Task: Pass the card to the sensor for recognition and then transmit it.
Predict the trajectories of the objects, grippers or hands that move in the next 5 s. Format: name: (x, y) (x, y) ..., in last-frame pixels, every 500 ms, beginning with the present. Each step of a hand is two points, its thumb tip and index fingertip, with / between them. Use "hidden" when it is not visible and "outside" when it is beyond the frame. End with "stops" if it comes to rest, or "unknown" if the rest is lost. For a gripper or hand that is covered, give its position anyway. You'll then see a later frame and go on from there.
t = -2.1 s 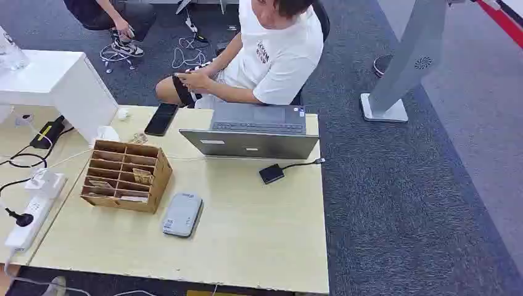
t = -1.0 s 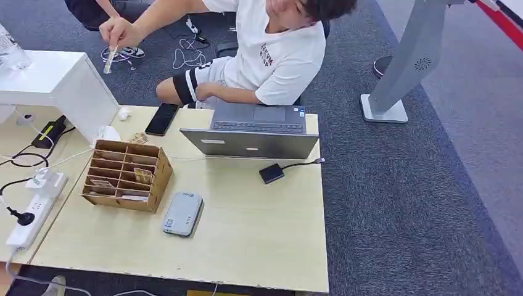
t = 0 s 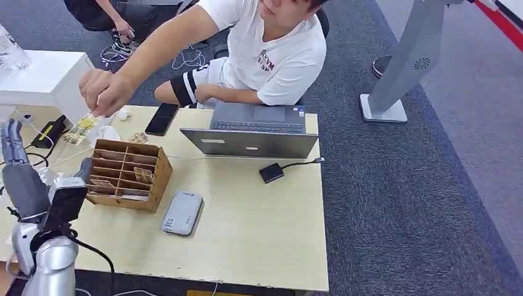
yellow printed card: (82, 128) (103, 135) (107, 137) (103, 133) (127, 144) (154, 158) (169, 169) (179, 185) (178, 195) (177, 197) (171, 173)
robot hand: (87, 160)/(18, 122) (97, 154)/(65, 100) (99, 150)/(92, 95) (104, 138)/(103, 123) (128, 146)/(129, 140) (154, 161)/(155, 154) (171, 172)/(173, 165) (179, 187)/(183, 180) (179, 196)/(183, 188) (177, 197)/(181, 190) (170, 174)/(174, 167)
human hand on the left: (96, 114)/(91, 110) (117, 123)/(111, 120) (121, 128)/(115, 123) (143, 120)/(137, 114) (201, 94)/(193, 94) (233, 81)/(225, 86) (241, 85)/(233, 89) (243, 86)/(235, 89) (242, 86)/(234, 89) (242, 86)/(234, 90) (228, 84)/(221, 87)

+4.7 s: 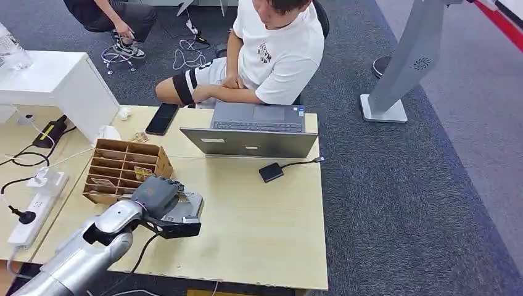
yellow printed card: (177, 196) (167, 157) (152, 120) (129, 97) (151, 112) (173, 126) (186, 135) stops
tan printed card: (102, 187) hidden hidden (102, 187) hidden hidden hidden hidden hidden (127, 194) (137, 180)
robot hand: (177, 197)/(181, 190) (165, 159)/(168, 152) (147, 123)/(150, 115) (119, 105)/(120, 95) (128, 141)/(127, 117) (136, 178)/(133, 140) (139, 201)/(136, 155) (135, 202)/(132, 159) (130, 203)/(128, 163) (128, 198)/(127, 183) (134, 183)/(134, 176)
human hand on the left: (243, 87)/(235, 90) (218, 82)/(211, 86) (183, 80)/(179, 86) (127, 88)/(129, 98) (158, 92)/(158, 99) (189, 95)/(187, 101) (209, 96)/(205, 101) (214, 93)/(208, 99) (218, 91)/(211, 96) (219, 90)/(212, 96) (215, 85)/(208, 90)

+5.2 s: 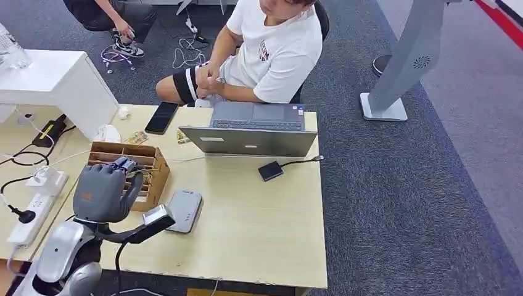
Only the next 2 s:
tan printed card: (143, 171) (114, 97) (107, 110) (100, 123) (114, 195)
robot hand: (139, 173)/(138, 167) (110, 100)/(110, 92) (114, 110)/(99, 80) (119, 119)/(88, 67) outside
human hand on the left: (212, 81)/(205, 86) (137, 97)/(150, 101) (120, 109)/(122, 111) (103, 121)/(94, 120) (110, 188)/(107, 196)
human hand on the right: (202, 83)/(199, 93) (195, 90)/(195, 100) (192, 92)/(193, 101) (190, 93)/(191, 103) (186, 96)/(187, 105)

